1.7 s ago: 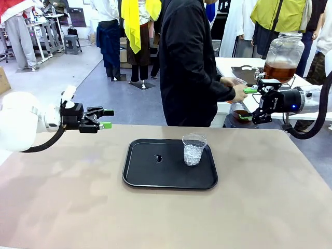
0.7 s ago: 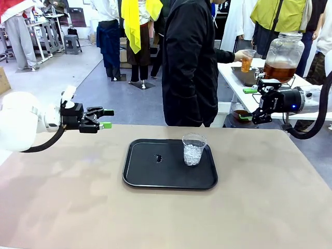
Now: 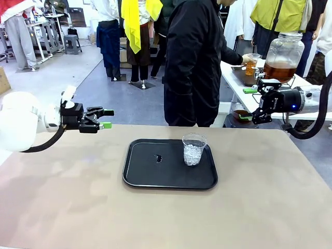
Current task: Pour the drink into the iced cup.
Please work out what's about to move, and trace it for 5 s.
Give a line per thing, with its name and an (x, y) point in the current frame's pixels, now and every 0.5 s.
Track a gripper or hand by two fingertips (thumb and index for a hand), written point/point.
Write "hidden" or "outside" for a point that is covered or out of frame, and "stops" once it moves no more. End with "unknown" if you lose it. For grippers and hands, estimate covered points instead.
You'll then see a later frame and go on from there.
hand on the left: outside outside outside outside outside outside (162, 125)/(159, 130) (178, 120)/(179, 131) (189, 116)/(195, 132) (187, 116)/(193, 131) (185, 116)/(192, 131)
hand on the right: (254, 61)/(257, 59) outside outside outside outside outside (207, 123)/(210, 123) (210, 124)/(213, 125) (213, 125)/(216, 127) (211, 125)/(215, 127) (210, 125)/(213, 127)

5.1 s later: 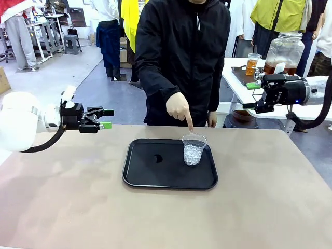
hand on the left: (185, 116)/(192, 131) (184, 115)/(191, 130) (182, 114)/(190, 129) (182, 115)/(190, 129) (182, 115)/(192, 129) (182, 116)/(192, 130) (182, 116)/(192, 130) (182, 117)/(192, 131) (183, 118)/(192, 132) (182, 118)/(192, 130) (170, 115)/(176, 123)
hand on the right: (210, 125)/(213, 127) (205, 126)/(208, 127) (201, 126)/(204, 128) stops
robot's right gripper: (242, 108)/(246, 87) (238, 103)/(243, 93) (238, 104)/(243, 94) (235, 103)/(239, 106) (229, 109)/(232, 119) (229, 110)/(232, 120) (221, 118)/(224, 129) (215, 129)/(220, 141) (210, 133)/(216, 145) (205, 135)/(211, 148) (200, 139)/(207, 152)

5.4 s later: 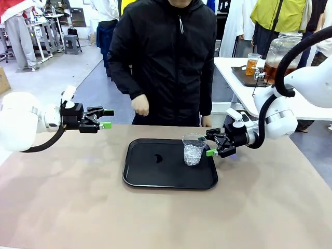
clear plastic cup with ice: (193, 149) (193, 149) (193, 149) (193, 149) (192, 148) (193, 143) (196, 116) (199, 90) stops
hand on the left: (147, 111)/(145, 115) (134, 123)/(131, 128) (137, 125)/(134, 130) (137, 125)/(133, 130) (136, 125)/(132, 130) (136, 125)/(132, 130) (139, 125)/(135, 130) (142, 125)/(139, 130) (164, 97)/(158, 104) (186, 69)/(177, 79) (205, 69)/(190, 78)
hand on the right: (203, 126)/(208, 128) (205, 127)/(209, 128) (204, 126)/(208, 128) (203, 126)/(207, 128) (201, 126)/(205, 128) (201, 126)/(205, 128) (203, 126)/(207, 128) (205, 126)/(210, 128) (209, 126)/(213, 128) (213, 126)/(217, 128) (214, 126)/(218, 128)
robot's right gripper: (198, 141)/(206, 154) (195, 142)/(203, 155) (191, 143)/(199, 156) (185, 143)/(194, 156) (183, 146)/(190, 155) (184, 142)/(191, 152) (190, 105)/(196, 115) (190, 85)/(194, 93) stops

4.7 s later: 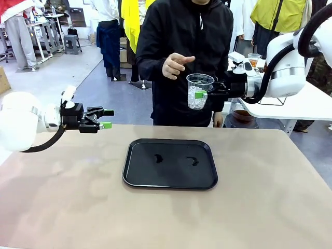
clear plastic cup with ice: (199, 91) (199, 91) (199, 91) (199, 91) (198, 92) (195, 93) (192, 95) (191, 95) (190, 96) (187, 101) (200, 97)
hand on the left: (195, 58)/(184, 68) (213, 77)/(195, 85) (212, 78)/(198, 82) (211, 79)/(201, 79) (209, 80)/(201, 78) (205, 80)/(198, 79) (202, 79)/(195, 80) (201, 80)/(194, 81) (200, 80)/(193, 82) (197, 87)/(190, 89) (212, 84)/(206, 89)
hand on the right: (215, 126)/(218, 128) (214, 126)/(217, 128) (215, 126)/(218, 128) (215, 126)/(219, 128) (216, 126)/(219, 127) (215, 126)/(219, 127) (215, 126)/(218, 127) (215, 126)/(218, 127) (215, 126)/(218, 127) (213, 124)/(217, 125) (217, 110)/(217, 115)
robot's right gripper: (190, 86)/(194, 94) (190, 86)/(194, 94) (190, 86)/(194, 94) (190, 86)/(194, 94) (190, 86)/(194, 94) (196, 87)/(200, 97) (214, 96)/(218, 106) (227, 113)/(231, 124) (229, 117)/(233, 128) stops

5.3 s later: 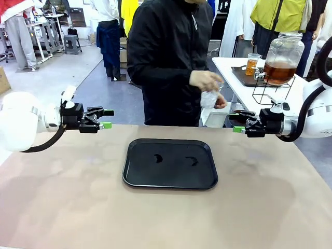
clear plastic cup with ice: (211, 93) (233, 80) (243, 86) (248, 88) stops
hand on the left: (223, 81)/(218, 88) (242, 66)/(241, 74) (252, 63)/(253, 72) (259, 65)/(259, 71) (263, 64)/(262, 70) (265, 64)/(264, 70) stops
hand on the right: (220, 100)/(217, 107) (227, 81)/(238, 81) (241, 89)/(246, 83) (245, 90)/(252, 85) (248, 89)/(254, 84) stops

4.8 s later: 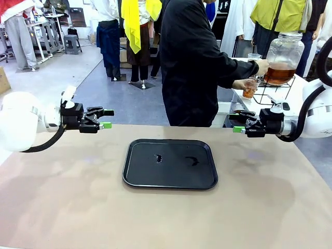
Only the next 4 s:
clear plastic cup with ice: (251, 88) (250, 88) (249, 88) (245, 85) (239, 77) (247, 69) (257, 74) stops
hand on the left: (267, 64)/(267, 71) (266, 64)/(265, 71) (263, 65)/(263, 71) (257, 69)/(257, 75) (241, 83)/(241, 90) (216, 109)/(214, 116) (202, 122)/(199, 127) (199, 124)/(196, 129) (195, 126)/(192, 130)
hand on the right: (247, 89)/(254, 84) (247, 89)/(254, 84) (245, 89)/(253, 84) (241, 86)/(249, 82) (236, 77)/(244, 74) (249, 68)/(254, 64) (254, 74)/(258, 71) (237, 85)/(237, 85) (219, 97)/(217, 100)

